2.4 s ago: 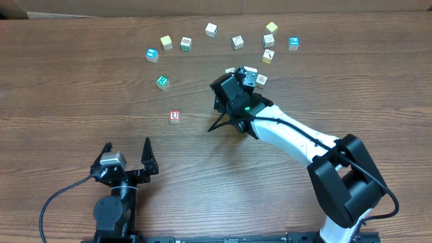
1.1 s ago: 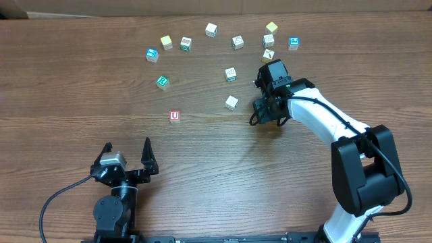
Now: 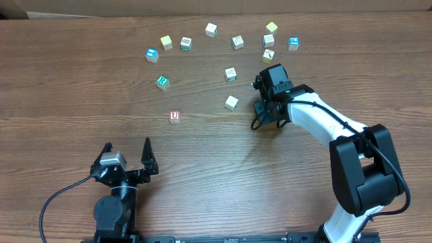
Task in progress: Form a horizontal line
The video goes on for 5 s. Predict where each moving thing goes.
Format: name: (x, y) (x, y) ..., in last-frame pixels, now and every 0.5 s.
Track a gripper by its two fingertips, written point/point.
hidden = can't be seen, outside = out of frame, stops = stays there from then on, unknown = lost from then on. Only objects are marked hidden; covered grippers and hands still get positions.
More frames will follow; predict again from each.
robot's right gripper: (260, 113)/(272, 109) (262, 111)/(269, 109) (238, 94)/(247, 93) (198, 106)/(206, 104) (192, 118)/(200, 117) (189, 118)/(201, 117) (197, 114)/(210, 113) (206, 120)/(206, 120) (198, 134)/(198, 134) (190, 130)/(190, 130) (191, 127)/(191, 127)

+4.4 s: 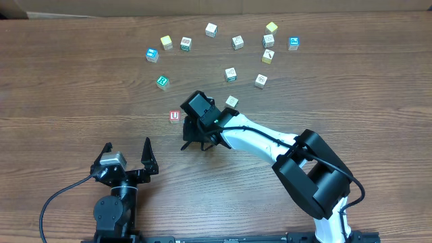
robot's right gripper: (191, 131)/(191, 131) (190, 126)/(190, 126) (193, 128)/(194, 128) (189, 121)/(190, 121) (195, 123)/(195, 123) (218, 111)/(218, 111) (218, 110)/(218, 110) (218, 109)/(218, 109) (218, 109)/(218, 109) (217, 108)/(217, 108) (212, 107)/(212, 107)

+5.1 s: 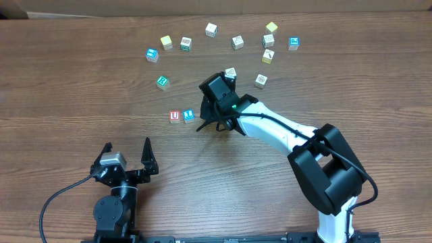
robot's right gripper: (211, 108)/(211, 108) (204, 111)/(204, 111) (195, 117)/(195, 117) (194, 119)/(194, 119) (197, 120)/(197, 120) (201, 116)/(201, 116) (197, 115)/(197, 115) (196, 117)/(196, 117) stops

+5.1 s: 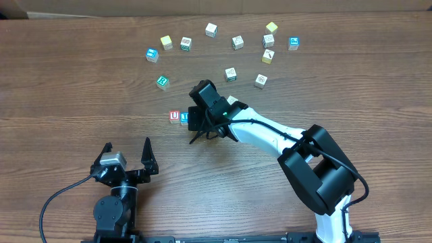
robot's right gripper: (194, 118)/(194, 118) (194, 118)/(194, 118) (197, 112)/(197, 112) (193, 115)/(193, 115) (199, 116)/(199, 116) (196, 128)/(196, 128) (188, 129)/(188, 129) (189, 128)/(189, 128) (188, 127)/(188, 127) (186, 124)/(186, 124) (185, 123)/(185, 123)

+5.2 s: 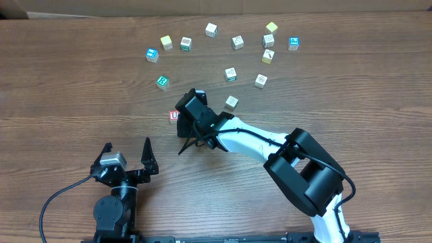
robot's right gripper: (185, 123)/(185, 123) (186, 124)/(186, 124) (186, 122)/(186, 122) (189, 125)/(189, 125) (223, 99)/(223, 99) (307, 77)/(319, 84) (351, 77)/(375, 99) stops

